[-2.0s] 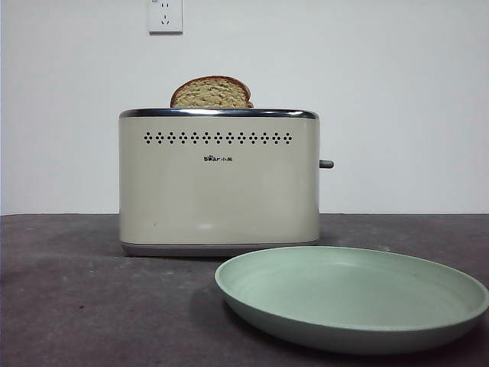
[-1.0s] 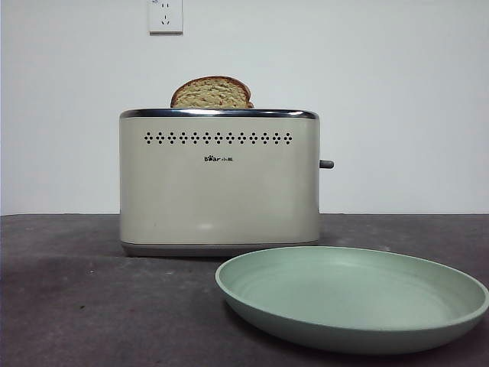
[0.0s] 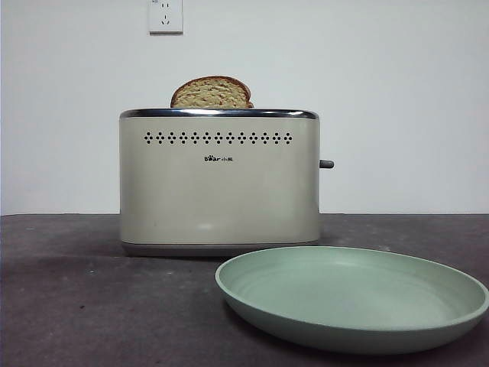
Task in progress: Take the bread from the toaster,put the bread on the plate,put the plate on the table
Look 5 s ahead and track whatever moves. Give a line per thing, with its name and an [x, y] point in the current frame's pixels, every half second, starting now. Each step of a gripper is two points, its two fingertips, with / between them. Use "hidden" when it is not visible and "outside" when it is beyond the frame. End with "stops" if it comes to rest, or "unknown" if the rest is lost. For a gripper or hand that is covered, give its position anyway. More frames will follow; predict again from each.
slice of bread: [213, 131] [213, 131] [213, 131] [213, 131] [213, 131] [214, 129] [215, 98] [198, 37] [157, 0] [91, 0] [49, 0]
left gripper: outside [125, 11]/[143, 1] [176, 58]/[200, 44] [201, 88]/[222, 80] [205, 96]/[221, 94] [211, 91]/[215, 91] [211, 57]/[214, 57] [205, 8]/[209, 8] outside outside outside
right gripper: outside outside outside outside outside outside outside outside [478, 86]/[487, 107] [440, 145]/[484, 165] [419, 216]/[458, 230]

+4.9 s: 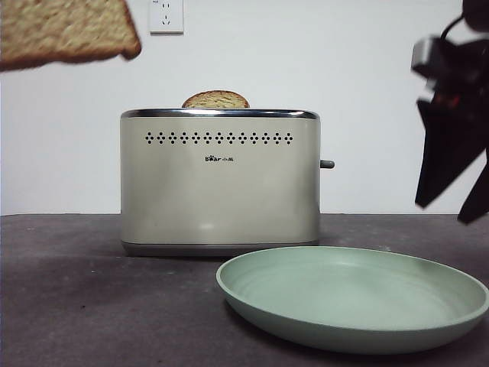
slice of bread: [50, 0] [46, 0] [45, 0] [66, 0] [118, 27] [164, 100] [190, 148] [200, 208] [222, 280] [232, 292] [232, 294]
light green plate: [352, 297] [352, 297] [346, 291] [298, 248] [214, 179] [174, 163] [179, 171] [187, 214] [214, 284] [227, 297] [228, 298]
left gripper: outside outside outside outside outside [146, 35]/[159, 22] [166, 84]/[191, 45] [173, 58]/[196, 17] outside outside outside
right gripper: [419, 206]/[462, 222] [415, 254]/[443, 262] [407, 269]/[422, 272] [370, 212]/[381, 215] [309, 154]/[319, 158] [281, 141]/[291, 145] [285, 146]/[295, 149] [289, 181]/[298, 184] [303, 248]/[313, 250] [313, 261]/[341, 269] [313, 81]/[345, 107]

